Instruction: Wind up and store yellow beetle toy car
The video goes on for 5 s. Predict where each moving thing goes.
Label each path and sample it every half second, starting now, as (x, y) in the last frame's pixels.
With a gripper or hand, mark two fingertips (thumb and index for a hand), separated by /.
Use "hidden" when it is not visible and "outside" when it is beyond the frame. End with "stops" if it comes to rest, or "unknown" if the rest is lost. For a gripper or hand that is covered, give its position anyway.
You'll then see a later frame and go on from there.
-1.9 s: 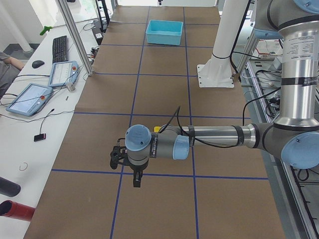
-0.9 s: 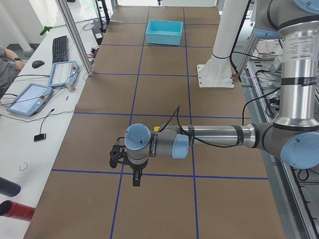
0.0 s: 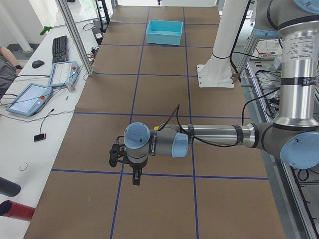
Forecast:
human hand: (17, 73)/(14, 76) outside outside outside outside outside outside outside outside outside (24, 64)/(22, 68)
robot's left gripper: (137, 181)/(140, 162) (134, 172)/(137, 154) (134, 145)/(141, 130) (142, 123)/(153, 114) (147, 117)/(161, 114) (145, 121)/(159, 122) (147, 124)/(161, 126) (149, 130)/(163, 130) stops

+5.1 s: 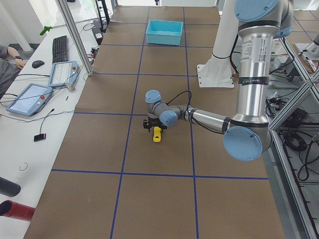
yellow beetle toy car: (158, 134) (158, 132) (159, 131) (160, 129) (161, 127) (161, 129) (162, 130) (161, 133) (161, 137) (159, 142) (157, 148)
robot's left gripper: (150, 131)/(162, 132) (154, 131)/(160, 131) (157, 127)/(163, 128) (157, 126)/(164, 127) (157, 124)/(164, 125) (158, 127)/(165, 127) (159, 128)/(166, 128) (159, 130)/(165, 130) (158, 134)/(164, 134) (157, 138)/(163, 138) (155, 144)/(162, 144)

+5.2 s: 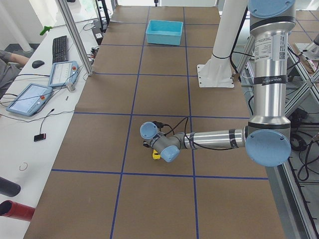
yellow beetle toy car: (157, 151) (156, 158) (158, 135) (160, 110) (163, 85) (165, 65) (165, 58) (166, 52) (166, 47) stops
robot's left gripper: (154, 148)/(161, 148) (153, 154)/(160, 155) (151, 161)/(162, 162) (149, 162)/(164, 163) (147, 160)/(162, 161) (141, 150)/(157, 148) (138, 147)/(150, 138) (137, 152)/(146, 138) (133, 156)/(138, 141) (133, 160)/(135, 144) (132, 163)/(133, 147)
robot's right gripper: (156, 9)/(157, 5) (156, 9)/(157, 5) (156, 9)/(157, 5) (156, 9)/(157, 5) (156, 9)/(157, 5) (156, 9)/(157, 5) (156, 9)/(157, 5) (156, 9)/(157, 5) (153, 8)/(153, 4) (151, 18)/(148, 14) (153, 30)/(147, 26)

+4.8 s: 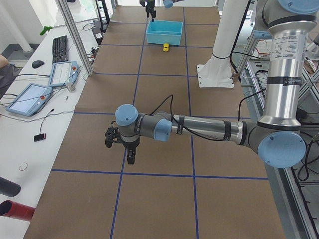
yellow beetle toy car: (166, 47) (166, 47) (166, 47) (166, 47) (166, 47) (166, 47) (166, 47) (166, 47) (167, 47) (167, 46) (166, 38)
robot's left gripper: (132, 163)/(134, 146) (132, 165)/(134, 148) (135, 169)/(136, 152) (139, 172)/(138, 155) stops
robot's right gripper: (153, 27)/(148, 23) (153, 35)/(145, 32) (156, 40)/(147, 38) (162, 44)/(153, 44) (167, 47)/(157, 46) (171, 47)/(161, 47) (172, 47)/(162, 47) (172, 48)/(163, 47) (172, 48)/(163, 48) (170, 49)/(165, 49) (169, 44)/(164, 44)

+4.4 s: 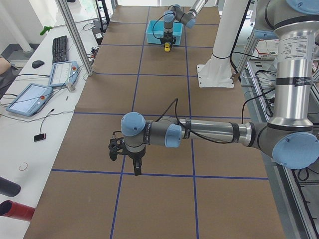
yellow beetle toy car: (167, 47) (167, 39) (166, 31) (165, 26) (163, 29) (162, 32) stops
robot's right gripper: (170, 49)/(165, 49) (169, 46)/(164, 46) (168, 31)/(163, 31) (167, 27)/(163, 27) (166, 31)/(161, 31) (167, 28)/(158, 28) (166, 11)/(159, 9) outside outside (166, 0)/outside (159, 4)/outside

